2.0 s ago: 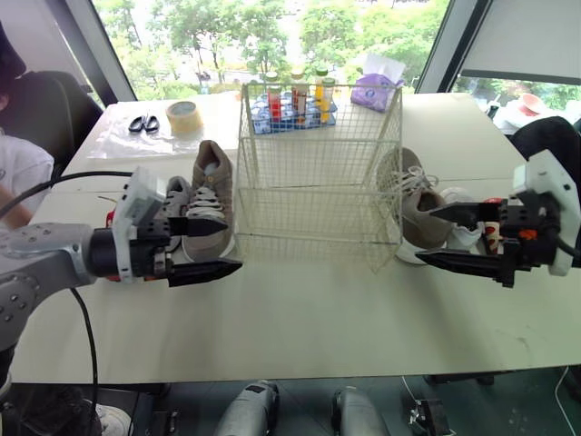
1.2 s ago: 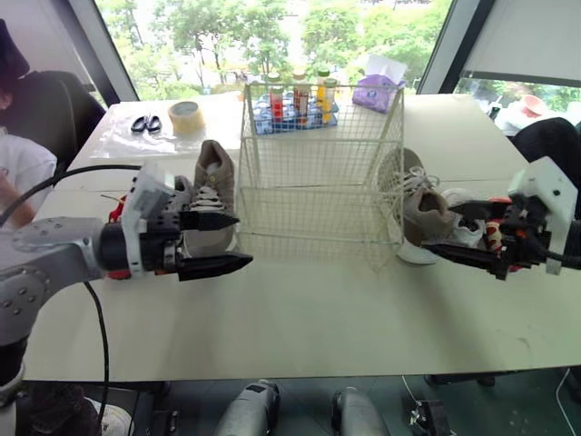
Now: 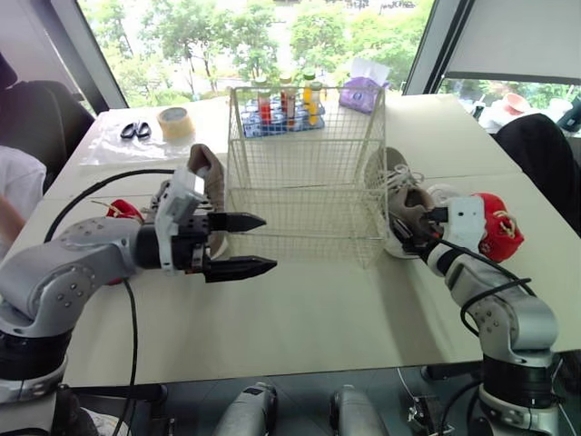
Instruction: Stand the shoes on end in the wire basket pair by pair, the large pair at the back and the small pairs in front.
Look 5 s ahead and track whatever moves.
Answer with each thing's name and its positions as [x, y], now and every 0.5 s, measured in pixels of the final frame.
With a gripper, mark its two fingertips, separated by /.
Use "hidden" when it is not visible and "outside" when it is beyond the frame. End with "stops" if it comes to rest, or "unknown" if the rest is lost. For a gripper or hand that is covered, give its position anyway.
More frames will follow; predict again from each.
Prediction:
large grey-brown sneaker: [400, 203] [399, 191] [392, 121] [342, 66] [289, 117] [275, 133] [287, 82] [297, 64] [288, 58] [303, 64] [328, 59]
large grey-brown sneaker: [202, 206] [197, 208] [193, 208] [191, 208] [192, 207] [192, 207] [192, 205] [191, 204] [190, 204] [189, 205] [184, 206]
small white sneaker with dark laces: [448, 217] [442, 215] [439, 214] [437, 213] [437, 213] [437, 213] [437, 213] [438, 212] [435, 211] stops
small white sneaker with white laces: [161, 219] [156, 221] [151, 222] [149, 222] [149, 222] [149, 221] [149, 220] [148, 219] [147, 220] [146, 220] [141, 223]
white wire basket: [307, 177] [301, 178] [298, 177] [297, 176] [298, 176] [298, 176] [298, 175] [297, 174] [296, 173] [295, 173] [290, 173]
left gripper: [267, 222]/[277, 263] [265, 215]/[277, 255] [253, 187]/[265, 219] [218, 149]/[229, 164] [199, 141]/[206, 144] [209, 151]/[219, 149] [213, 136]/[222, 126] [228, 131]/[237, 120] [228, 131]/[237, 120] [233, 140]/[243, 129] [225, 157]/[237, 150]
right gripper: [409, 209]/[391, 219] [421, 198]/[411, 205] [438, 128]/[423, 136] [423, 63]/[407, 79] [366, 101]/[363, 125] [350, 120]/[347, 141] [372, 115]/[362, 137] [354, 69]/[339, 78] [329, 48]/[315, 41] [321, 52]/[309, 49] [338, 51]/[326, 56]

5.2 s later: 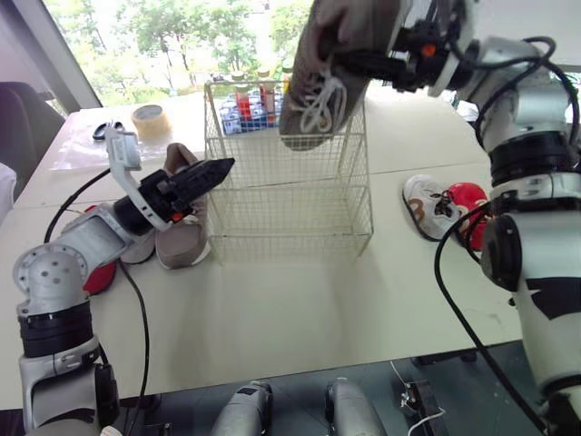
large grey-brown sneaker: [338, 56] [334, 87] [332, 105] [334, 112] [341, 113] [344, 113] [348, 112] [349, 112] [350, 112] [350, 112] [348, 120]
large grey-brown sneaker: [182, 207] [182, 207] [182, 207] [184, 206] [192, 203] [193, 199] [205, 162] [233, 83] [261, 5] [269, 47] [270, 69]
small white sneaker with dark laces: [429, 208] [429, 208] [429, 208] [432, 209] [438, 213] [440, 213] [443, 213] stops
small white sneaker with white laces: [139, 224] [139, 224] [139, 224] [141, 223] [149, 219] [150, 218] [152, 216] [154, 215] [155, 214] [158, 214] [163, 218]
white wire basket: [288, 173] [288, 173] [288, 173] [290, 173] [299, 173] [301, 173] [305, 173] [306, 173] stops
left gripper: [221, 163]/[235, 159] [225, 166]/[240, 166] [197, 156]/[220, 158] [162, 150]/[190, 151] [184, 178]/[195, 181] [196, 183]/[205, 191] [194, 151]/[203, 158] [210, 75]/[221, 79] [226, 0]/[239, 0] [239, 29]/[264, 32] [238, 57]/[279, 67]
right gripper: [345, 50]/[332, 59] [348, 69]/[332, 103] [371, 76]/[352, 125] [389, 82]/[372, 138] [360, 99]/[345, 158] [358, 94]/[340, 153] [359, 87]/[338, 146] [359, 83]/[335, 142] [359, 80]/[331, 138] [364, 76]/[334, 136] [365, 87]/[335, 144]

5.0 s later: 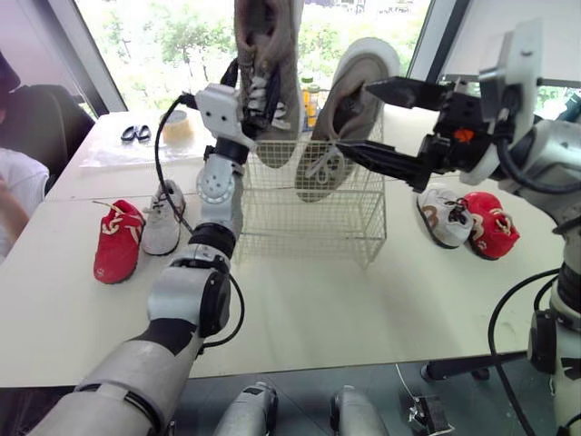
large grey-brown sneaker: [348, 120] [348, 120] [347, 120] [346, 120] [344, 120] [342, 118] [339, 116] stops
large grey-brown sneaker: [270, 69] [263, 114] [262, 114] [261, 114] [260, 113] [255, 112] [251, 111] stops
small white sneaker with dark laces: [444, 216] [444, 216] [443, 216] [441, 216] [428, 204] [367, 150] [313, 117] [290, 166] [285, 117] [295, 104] [295, 102]
small white sneaker with white laces: [163, 218] [163, 218] [162, 218] [161, 219] [159, 219] [155, 220] [152, 221] stops
left gripper: [238, 57]/[279, 67] [221, 126]/[260, 143] [237, 146]/[269, 166] [253, 167]/[279, 189] [264, 178]/[284, 202] [256, 155]/[269, 170] [250, 140]/[259, 148] [255, 160]/[265, 161] [243, 127]/[253, 116] [251, 121]/[260, 110] [248, 135]/[263, 133]
right gripper: [365, 87]/[335, 144] [384, 98]/[354, 151] [406, 140]/[381, 177] [427, 181]/[408, 203] [435, 205]/[419, 217] [388, 158]/[369, 181] [345, 126]/[327, 158] [320, 151]/[319, 192] [379, 118]/[364, 149] [329, 95]/[316, 93] [324, 90]/[312, 90]

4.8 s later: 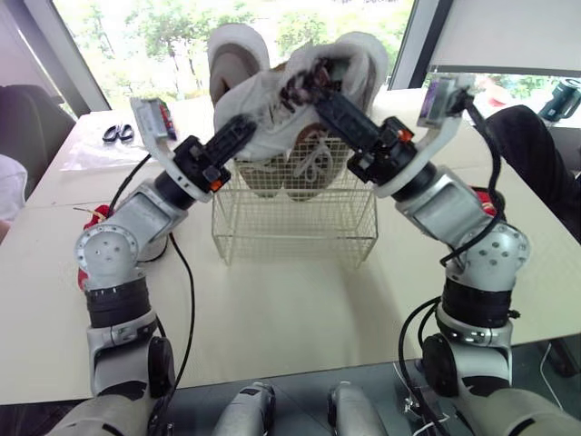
large grey-brown sneaker: [337, 115] [337, 115] [337, 115] [341, 115] [341, 114] [342, 114] [346, 114] [347, 114] [350, 114] [356, 116] [356, 117]
large grey-brown sneaker: [247, 110] [248, 110] [247, 110] [251, 108] [251, 108] [253, 108] [257, 108] [258, 108] [262, 107] [270, 107] [271, 108]
small white sneaker with dark laces: [290, 102] [301, 102] [338, 155] [338, 177] [341, 182] [344, 183] [347, 183] [347, 183] [349, 183] stops
small white sneaker with white laces: [150, 222] [150, 222] [150, 222] [152, 220] [153, 220] [153, 219] [157, 192] [181, 96] [232, 88] [254, 109] [277, 128]
white wire basket: [295, 175] [295, 175] [295, 175] [298, 175] [299, 174] [300, 174] [303, 173] [304, 173] [306, 173] [311, 173] [311, 175]
left gripper: [247, 123]/[256, 118] [250, 153]/[273, 155] [242, 170]/[261, 179] [238, 175]/[258, 188] [195, 182]/[212, 189] [159, 197]/[174, 202] [152, 185]/[165, 192] [166, 92]/[182, 90] [218, 99]/[236, 93] [239, 121]/[257, 119] [243, 138]/[272, 144]
right gripper: [324, 91]/[311, 89] [325, 88]/[314, 91] [350, 141]/[343, 158] [358, 148]/[344, 185] [374, 117]/[357, 171] [382, 96]/[365, 158] [384, 98]/[365, 157] [383, 99]/[363, 156] [374, 95]/[354, 152] [369, 97]/[350, 153] [368, 99]/[350, 156]

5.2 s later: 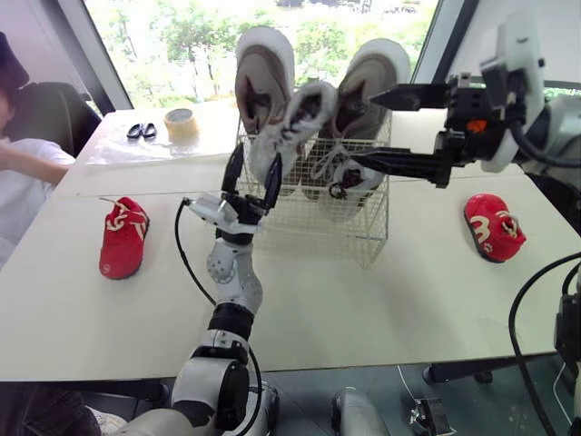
large grey-brown sneaker: [355, 118] [353, 118] [350, 118] [348, 118] [345, 118] [342, 117] [340, 117] stops
large grey-brown sneaker: [270, 109] [266, 109] [263, 109] [259, 109] [253, 109] stops
small white sneaker with dark laces: [352, 183] [349, 183] [346, 183] [343, 183] [341, 183] [338, 183] [335, 184] [333, 185] stops
small white sneaker with white laces: [289, 133] [286, 130] [284, 128] [280, 126] [268, 124] [256, 121] [244, 120] [234, 119] [223, 118] [238, 124] [239, 149]
white wire basket: [310, 175] [307, 175] [304, 175] [302, 174] [298, 174] [295, 174] [292, 174] [289, 174] stops
left gripper: [242, 143]/[279, 153] [242, 140]/[276, 153] [242, 137]/[274, 154] [242, 133]/[270, 151] [238, 121]/[264, 133] [234, 110]/[257, 115] [227, 104]/[249, 105] [216, 109]/[237, 108] [206, 114]/[226, 110] [222, 119]/[242, 116] [223, 140]/[249, 140]
right gripper: [368, 100]/[350, 157] [367, 103]/[348, 159] [366, 106]/[346, 162] [366, 108]/[344, 164] [365, 110]/[341, 166] [364, 112]/[338, 168] [362, 112]/[335, 169] [359, 111]/[334, 167] stops

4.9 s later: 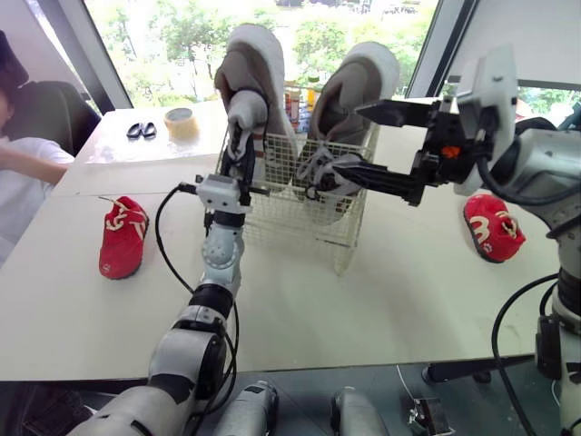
large grey-brown sneaker: [345, 121] [315, 121] [322, 123] [325, 124] [327, 124] [324, 124] stops
large grey-brown sneaker: [257, 109] [222, 112] [228, 111] [231, 111] [232, 111] [232, 113] stops
small white sneaker with dark laces: [335, 187] [311, 191] [318, 192] [321, 192] [322, 192] stops
small white sneaker with white laces: [246, 147] [212, 157] [226, 168] [226, 168] [227, 168] [230, 174] stops
white wire basket: [291, 176] [266, 180] [272, 180] [275, 180] [276, 180] stops
left gripper: [231, 136]/[251, 134] [190, 153]/[240, 161] [176, 165]/[217, 176] [175, 177]/[203, 184] [183, 194]/[193, 196] [198, 213]/[205, 215] [193, 211]/[200, 213] [233, 193]/[238, 196] [259, 212]/[265, 216] [261, 214]/[266, 217] [262, 215]/[268, 219]
right gripper: [355, 110]/[330, 166] [356, 114]/[332, 169] [360, 132]/[338, 182] [368, 155]/[351, 189] [379, 186]/[370, 194] [363, 201]/[358, 205] [393, 202]/[385, 205] [464, 203]/[454, 206] [475, 220]/[463, 225] [483, 220]/[468, 226] [488, 221]/[472, 227]

